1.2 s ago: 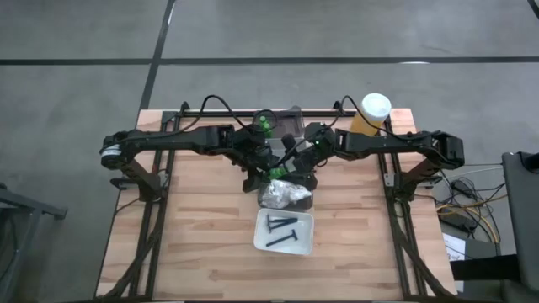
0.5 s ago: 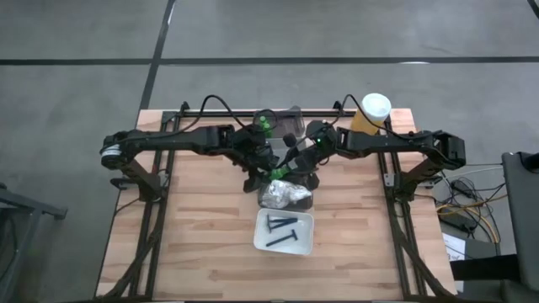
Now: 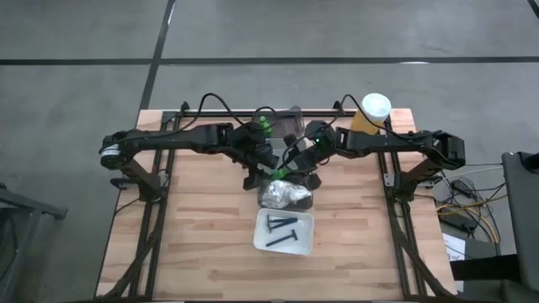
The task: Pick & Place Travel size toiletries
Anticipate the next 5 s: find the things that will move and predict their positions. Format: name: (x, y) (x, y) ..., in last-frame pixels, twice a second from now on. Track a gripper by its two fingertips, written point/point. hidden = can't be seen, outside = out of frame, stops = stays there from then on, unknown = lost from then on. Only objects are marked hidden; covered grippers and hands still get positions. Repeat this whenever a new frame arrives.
small green bottle: (280, 173) (280, 151) (283, 127) (286, 121) (283, 124) (286, 128) stops
robot's left gripper: (272, 165)/(271, 176) (267, 150)/(266, 163) (257, 155)/(257, 167) (251, 161)/(251, 173) (249, 165)/(249, 176) (248, 165)/(249, 176) stops
robot's right gripper: (282, 177)/(279, 172) (285, 155)/(284, 149) (287, 131)/(287, 125) (290, 125)/(291, 120) (284, 127)/(285, 122) (286, 132)/(286, 127) (287, 134)/(288, 127) (287, 135)/(288, 125) (291, 130)/(292, 118) (305, 139)/(307, 129) (322, 152)/(325, 143)

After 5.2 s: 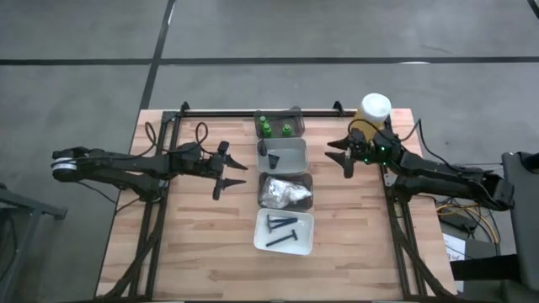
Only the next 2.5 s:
robot's left gripper: (248, 167)/(246, 180) (241, 161)/(240, 173) (228, 160)/(228, 172) (223, 163)/(222, 174) stops
robot's right gripper: (324, 153)/(326, 145) (326, 166)/(328, 158) (331, 169)/(332, 157) (330, 186)/(330, 168) (336, 208)/(331, 189) (339, 207)/(334, 188)

